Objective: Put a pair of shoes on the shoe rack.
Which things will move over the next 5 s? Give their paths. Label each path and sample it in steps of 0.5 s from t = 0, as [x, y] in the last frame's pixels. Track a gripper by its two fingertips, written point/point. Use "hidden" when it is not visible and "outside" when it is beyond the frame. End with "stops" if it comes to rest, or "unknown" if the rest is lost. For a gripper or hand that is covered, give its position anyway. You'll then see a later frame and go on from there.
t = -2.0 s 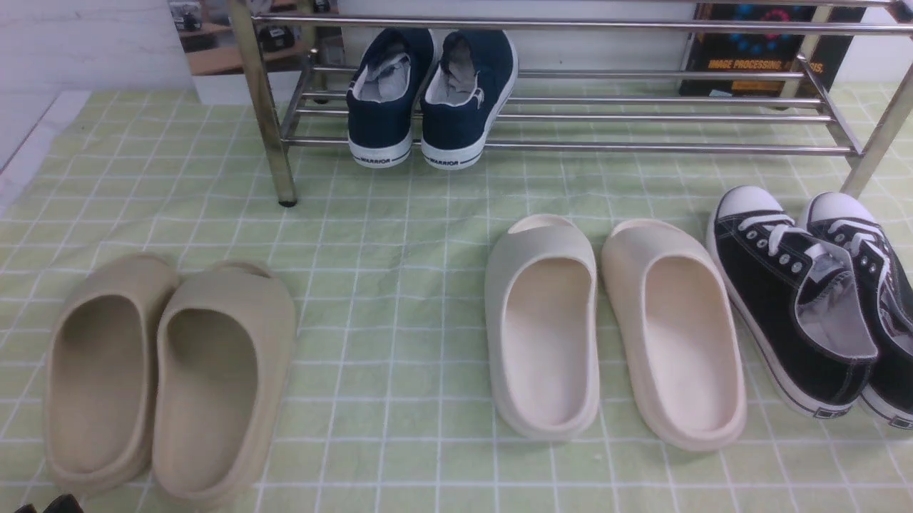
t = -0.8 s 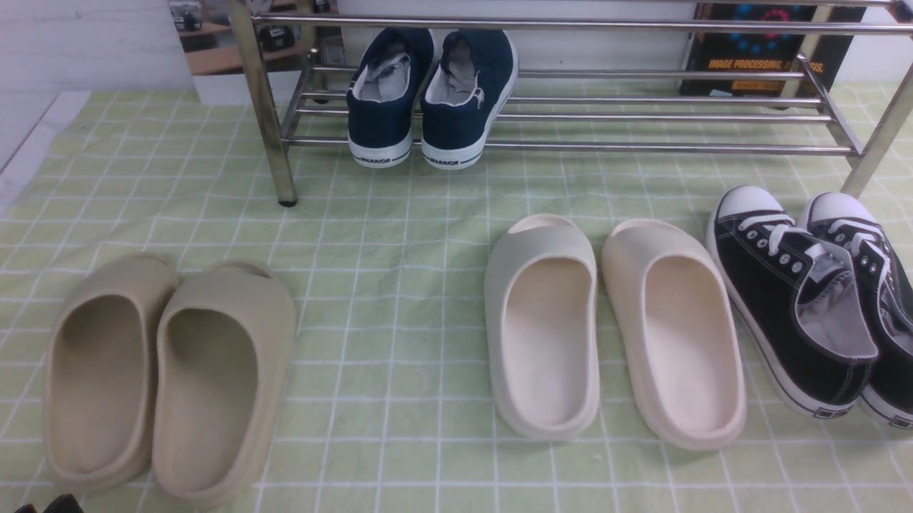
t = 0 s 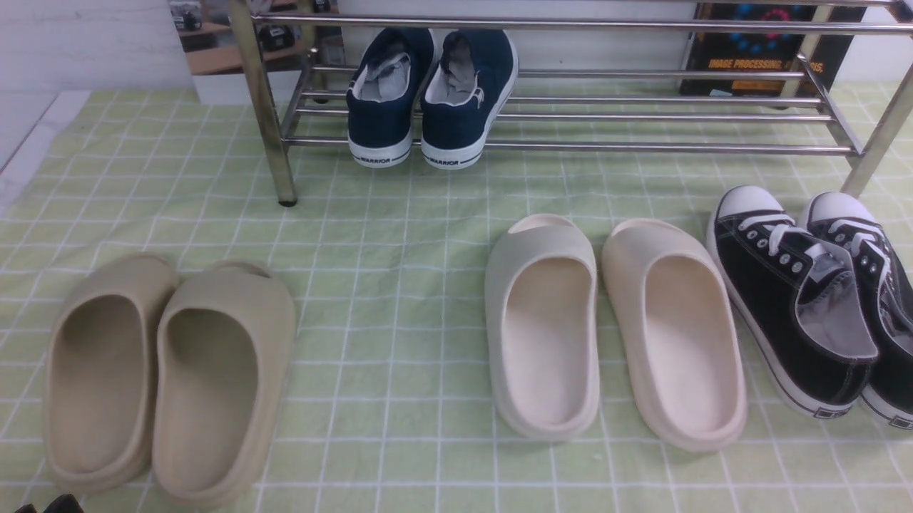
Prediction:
black canvas sneaker: [792, 302] [792, 302] [795, 259] [798, 215] [751, 149] [690, 113] [675, 110] stops
black canvas sneaker: [869, 308] [869, 308] [869, 308] [869, 308] [869, 308] [869, 308] [869, 308] [869, 308] [869, 308] [869, 308] [865, 223]
robot's right gripper: outside [807, 324]/[831, 316] [775, 359]/[791, 353] [821, 292]/[822, 292] [748, 178]/[750, 178] [682, 138]/[683, 137] [669, 123]/[693, 114] [740, 90]/[794, 75] [873, 365]/outside [854, 371]/[880, 367] [873, 287]/[876, 287]

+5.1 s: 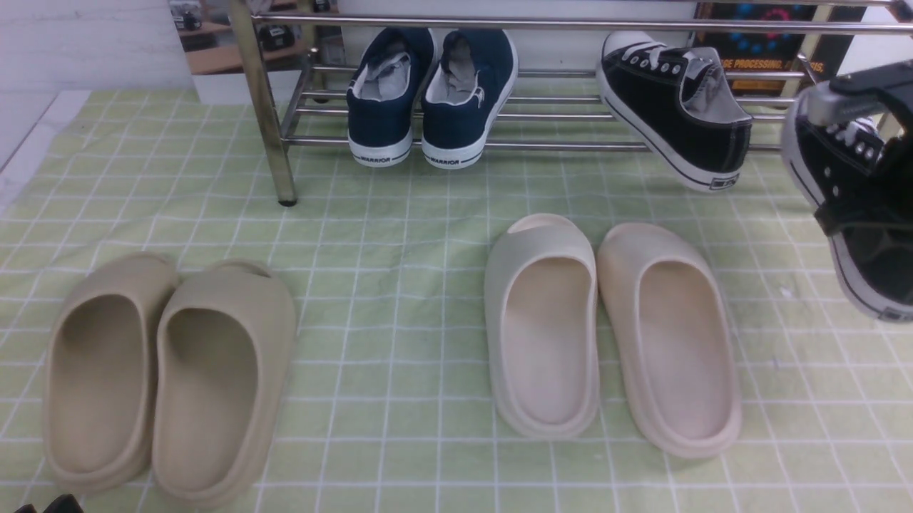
black canvas sneaker: [865, 202] [837, 123] [799, 107] [761, 92] [736, 89] [735, 97] stops
robot's right gripper: [857, 250]/[860, 249] [825, 166]/[828, 165] [758, 144]/[759, 143] [720, 132]/[721, 131] [724, 124]/[726, 123] [718, 115]/[749, 102] [785, 74]/[819, 62] outside outside outside outside

